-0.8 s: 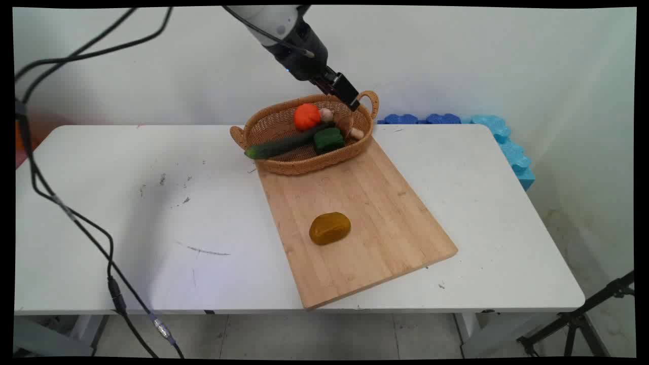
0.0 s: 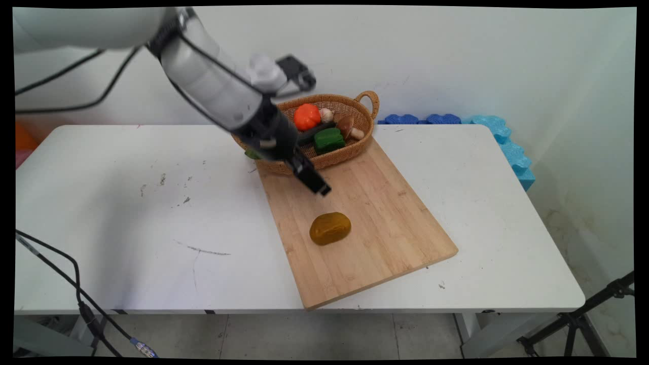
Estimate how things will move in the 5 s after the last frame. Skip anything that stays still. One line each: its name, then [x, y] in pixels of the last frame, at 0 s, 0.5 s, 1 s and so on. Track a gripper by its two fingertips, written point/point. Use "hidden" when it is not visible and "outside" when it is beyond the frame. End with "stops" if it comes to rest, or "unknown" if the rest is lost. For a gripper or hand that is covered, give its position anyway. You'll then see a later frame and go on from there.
brown potato: [330, 228] [330, 228] [330, 227] [331, 225] [332, 224] [316, 179] [301, 135] [279, 112] [270, 110] [273, 121] [279, 132]
black robot gripper: [327, 193]/[320, 182] [337, 228]/[329, 212] [341, 230]/[332, 214] [344, 231]/[335, 213] [348, 231]/[338, 213] [335, 183]/[324, 168] [321, 135]/[311, 124] [299, 113]/[290, 104] [288, 111]/[281, 103] [289, 115]/[280, 104] [292, 118]/[281, 103]

